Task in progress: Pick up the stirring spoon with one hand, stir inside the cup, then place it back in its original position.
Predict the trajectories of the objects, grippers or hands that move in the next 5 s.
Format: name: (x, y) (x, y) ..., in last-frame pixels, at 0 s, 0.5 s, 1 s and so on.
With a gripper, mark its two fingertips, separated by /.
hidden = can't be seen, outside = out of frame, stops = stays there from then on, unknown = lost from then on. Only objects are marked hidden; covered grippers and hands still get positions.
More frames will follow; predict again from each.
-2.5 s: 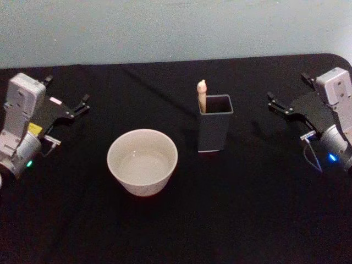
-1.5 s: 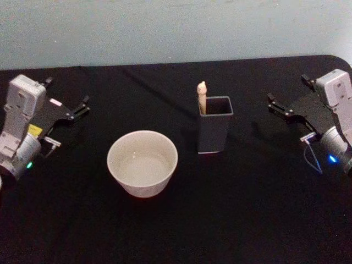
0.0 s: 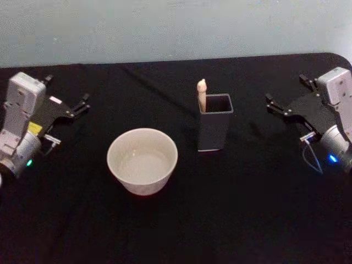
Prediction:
spoon with beige handle: (202, 106) (202, 106) (202, 106) (202, 106) (202, 106) (202, 106) (202, 106) (202, 106) (202, 106) (204, 105) (206, 95)
robot's right gripper: (269, 95)/(301, 77) (260, 103)/(290, 85) (234, 113)/(261, 92) (204, 110)/(230, 88) (189, 99)/(215, 80) (185, 97)/(211, 79) (183, 96)/(209, 77) (186, 93)/(206, 79) (193, 89)/(200, 83) (195, 87)/(200, 84) (198, 79)/(204, 75)

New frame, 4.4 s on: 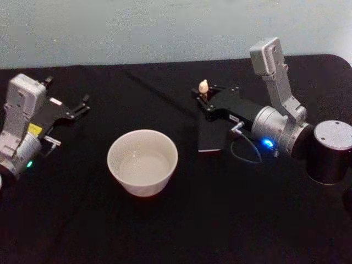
spoon with beige handle: (203, 106) (206, 98) (209, 86) (212, 72) (212, 54) (196, 68) (173, 96) (164, 110) (156, 123) (153, 135) (152, 140)
robot's right gripper: (195, 88)/(200, 85) (198, 81)/(203, 77) (204, 67)/(209, 63) (208, 48)/(214, 43) (207, 28)/(213, 23) (189, 42)/(195, 37) (164, 72)/(169, 67) (155, 87)/(159, 81) (148, 100)/(152, 95) (143, 113)/(148, 108) (143, 121)/(147, 116)

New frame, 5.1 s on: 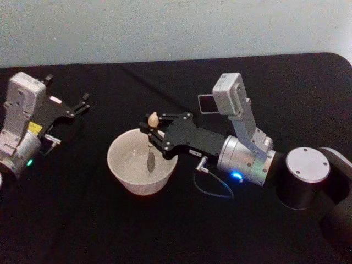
spoon with beige handle: (152, 141) (144, 146) (137, 142) (147, 133) (156, 131) (160, 136) (154, 146) (146, 149) (144, 143) (152, 135) (159, 134)
robot's right gripper: (142, 123)/(146, 117) (133, 128)/(137, 123) (126, 123)/(131, 118) (139, 111)/(143, 106) (149, 110)/(153, 105) (152, 114)/(157, 108) (145, 126)/(149, 121) (134, 130)/(138, 125) (132, 122)/(137, 116) (146, 116)/(151, 110) (153, 114)/(158, 108)

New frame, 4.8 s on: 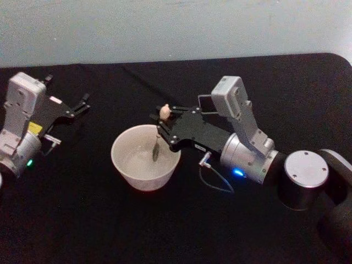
spoon with beige handle: (160, 132) (156, 137) (151, 142) (142, 140) (147, 131) (152, 130) (152, 135) (148, 140) (148, 134) (150, 120) (155, 100)
robot's right gripper: (153, 115)/(157, 109) (150, 115)/(155, 109) (142, 125)/(147, 119) (130, 125)/(135, 119) (136, 113)/(141, 107) (145, 113)/(150, 108) (144, 117)/(148, 112) (135, 123)/(139, 117) (135, 116)/(140, 110) (142, 100)/(146, 94) (143, 79)/(149, 74)

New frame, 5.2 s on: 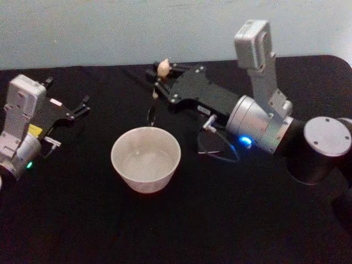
spoon with beige handle: (157, 92) (170, 84) (183, 76) (195, 68) (215, 66) (223, 72) (223, 80) (218, 99) (216, 109) (216, 111) (213, 113)
robot's right gripper: (150, 68)/(155, 62) (171, 55)/(177, 50) (179, 57)/(185, 52) (191, 45)/(197, 40) (212, 43)/(218, 38) (221, 49)/(227, 45) (220, 58)/(226, 54) (214, 78)/(219, 74) (211, 88)/(216, 84) (211, 89)/(217, 85) (211, 91)/(216, 87)

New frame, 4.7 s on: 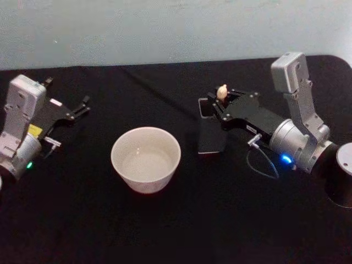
spoon with beige handle: (216, 112) (211, 113) (206, 114) stops
robot's right gripper: (211, 91)/(216, 87) (209, 91)/(217, 85) (202, 96)/(223, 80) (199, 99)/(227, 77) (213, 70)/(245, 51) (258, 78)/(292, 67) (252, 109)/(283, 97) stops

